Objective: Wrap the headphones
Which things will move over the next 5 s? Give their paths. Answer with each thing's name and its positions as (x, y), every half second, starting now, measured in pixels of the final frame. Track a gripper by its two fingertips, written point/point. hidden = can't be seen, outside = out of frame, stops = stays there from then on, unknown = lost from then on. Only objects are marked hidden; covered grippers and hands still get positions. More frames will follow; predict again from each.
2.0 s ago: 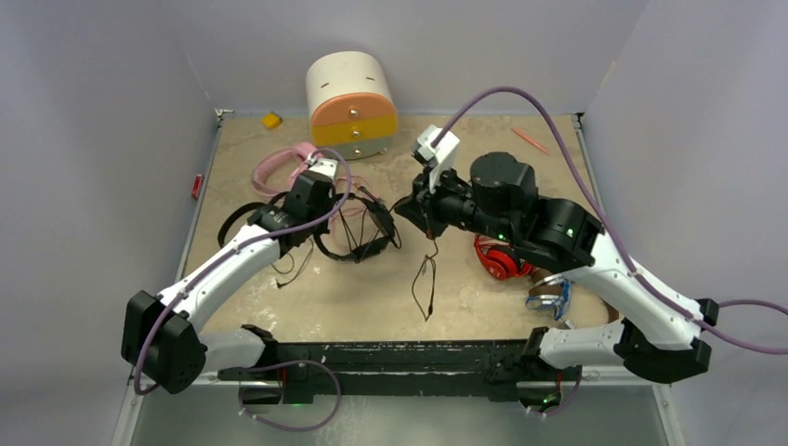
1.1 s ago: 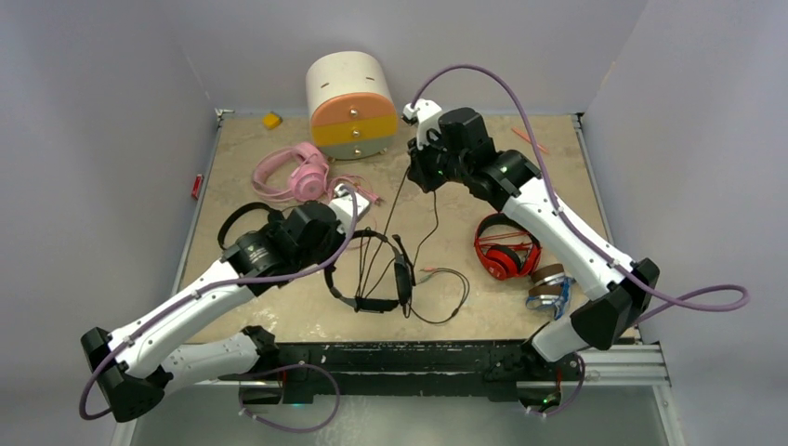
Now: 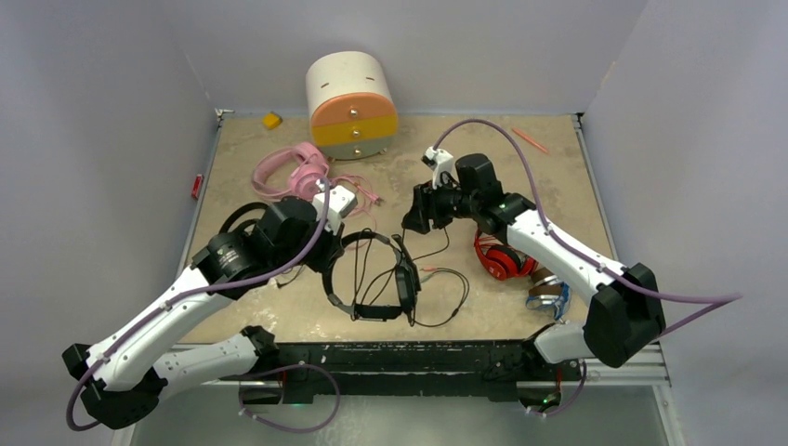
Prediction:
robot's left gripper: (342, 249)/(344, 251) (346, 251)/(348, 253) (348, 265)/(349, 266) (350, 248)/(352, 250) (347, 240)/(349, 242) (344, 235)/(346, 237) (343, 236)/(345, 238) (349, 240)/(351, 242) (347, 238)/(349, 240) stops
robot's right gripper: (403, 223)/(417, 215) (411, 223)/(432, 214) (407, 198)/(427, 186) (371, 219)/(381, 207) (358, 228)/(364, 220) (371, 234)/(376, 228) (380, 236)/(390, 226) (359, 219)/(368, 211) (369, 227)/(372, 224) (378, 233)/(381, 230) (380, 226)/(383, 224)

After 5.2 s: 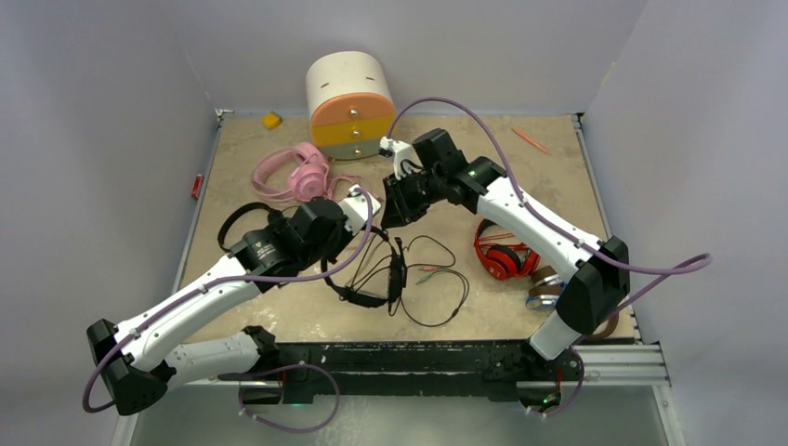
black wired headset with microphone: (366, 265) (368, 259) (374, 264) (375, 251) (376, 242) (380, 246) (384, 251) (385, 250) (384, 235) (386, 219) (384, 182)
robot's left gripper: (341, 231)/(343, 233) (340, 226)/(342, 228) (346, 242)/(348, 244) (336, 235)/(339, 235) (337, 225)/(340, 225) (344, 226)/(347, 227) (354, 236)/(356, 237) (355, 240)/(357, 240) (350, 220)/(352, 221) (349, 210)/(351, 210) (355, 174)/(358, 174)
robot's right gripper: (383, 225)/(386, 223) (391, 222)/(395, 220) (429, 213)/(435, 211) (429, 237)/(452, 228) (427, 240)/(450, 230) (407, 235)/(425, 220) (404, 213)/(406, 209) (393, 202)/(393, 202) (385, 223)/(391, 219) (383, 230)/(389, 225) (372, 269)/(372, 268)

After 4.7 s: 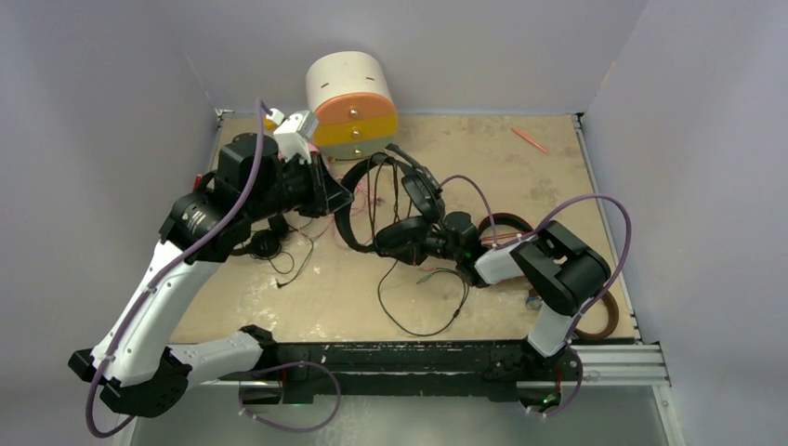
black wired headset with microphone: (389, 203) (380, 163) (360, 158) (346, 190) (343, 214) (349, 222) (353, 227) (354, 237) (364, 256) (370, 257) (376, 250)
robot's left gripper: (351, 195)/(353, 195) (346, 155)/(348, 154) (311, 166)/(314, 165) (301, 189)/(304, 188) (300, 208)/(303, 209) (309, 217)/(312, 218) (313, 218)/(315, 219) (316, 225)/(318, 226) (332, 242)/(334, 243) (341, 243)/(343, 244) (344, 234)/(346, 235)
robot's right gripper: (385, 252)/(386, 251) (363, 285)/(363, 285) (358, 296)/(358, 296) (344, 256)/(344, 256) (360, 229)/(360, 229) (388, 207)/(390, 206) (402, 196)/(405, 194) (406, 189)/(409, 186) (390, 191)/(393, 189) (389, 230)/(394, 226) (383, 245)/(395, 232)

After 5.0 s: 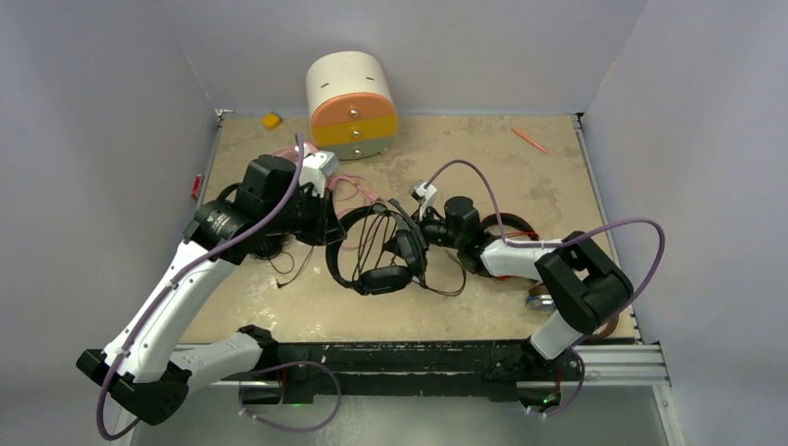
black wired headset with microphone: (377, 249) (379, 249) (378, 249) (377, 249) (380, 235) (393, 202) (382, 179) (368, 199) (361, 226) (366, 241) (378, 249)
robot's left gripper: (345, 234)/(347, 235) (346, 235)/(348, 235) (345, 236)/(347, 237) (345, 234)/(347, 235) (343, 222)/(345, 223) (355, 199)/(357, 199) (343, 187)/(345, 187) (323, 202)/(325, 202) (317, 223)/(320, 223) (330, 234)/(333, 235) (341, 239)/(343, 240)
robot's right gripper: (383, 245)/(395, 232) (404, 250)/(420, 239) (386, 275)/(397, 257) (377, 260)/(381, 254) (386, 263)/(386, 263) (371, 275)/(372, 274) (368, 297)/(368, 294) (353, 276)/(354, 274) (370, 262)/(370, 262) (395, 236)/(395, 236) (406, 218)/(409, 215)

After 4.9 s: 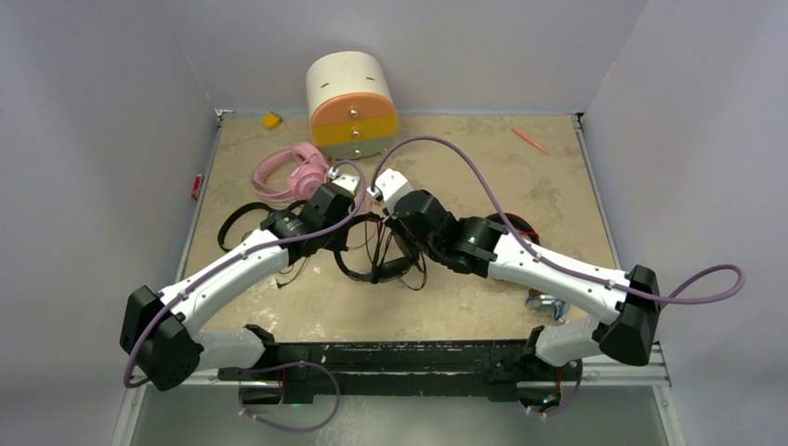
black wired headset with microphone: (378, 248) (381, 259) (386, 265) (388, 264) (394, 263) (402, 255) (403, 249) (406, 242) (409, 236) stops
robot's left gripper: (340, 238)/(343, 239) (345, 249)/(348, 250) (353, 253)/(355, 254) (354, 252)/(357, 253) (360, 252)/(363, 253) (367, 247)/(369, 248) (367, 240)/(370, 241) (368, 238)/(370, 238) (371, 230)/(374, 230) stops
robot's right gripper: (404, 219)/(407, 216) (410, 209)/(413, 207) (399, 216)/(401, 214) (401, 223)/(405, 220) (396, 236)/(402, 229) (398, 244)/(407, 234) (407, 246)/(420, 234) (417, 242)/(428, 235) (418, 242)/(429, 238) (420, 232)/(430, 231) (422, 225)/(427, 225)

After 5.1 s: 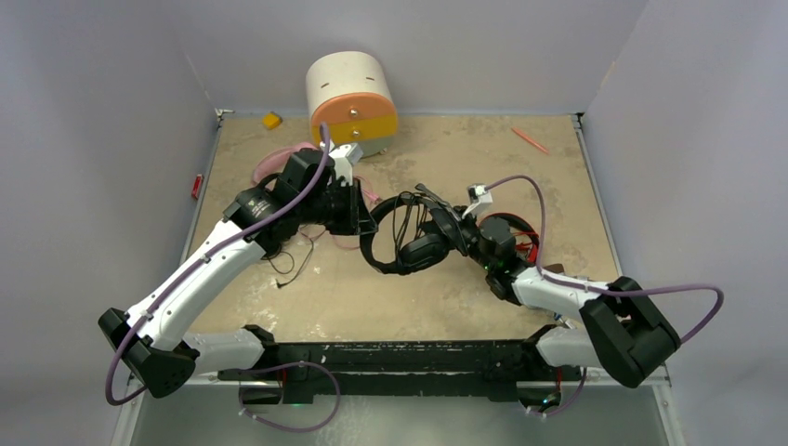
black wired headset with microphone: (412, 233) (400, 217) (390, 220) (397, 236) (416, 240) (422, 237) (422, 236) (421, 234) (420, 231) (419, 229) (422, 219)
robot's left gripper: (375, 228)/(378, 228) (362, 207)/(364, 206) (347, 232)/(349, 231) (365, 249)/(367, 248) (385, 244)/(388, 244) (393, 240)/(396, 240) (393, 240)/(398, 240) (390, 243)/(397, 243) (391, 232)/(401, 232) (379, 236)/(389, 236) (373, 241)/(383, 241)
robot's right gripper: (421, 223)/(421, 223) (408, 249)/(408, 249) (378, 273)/(378, 273) (392, 288)/(392, 288) (409, 274)/(410, 274) (413, 264)/(416, 266) (407, 258)/(418, 263) (402, 254)/(418, 263) (404, 242)/(417, 252) (401, 239)/(411, 245) (406, 236)/(412, 239)

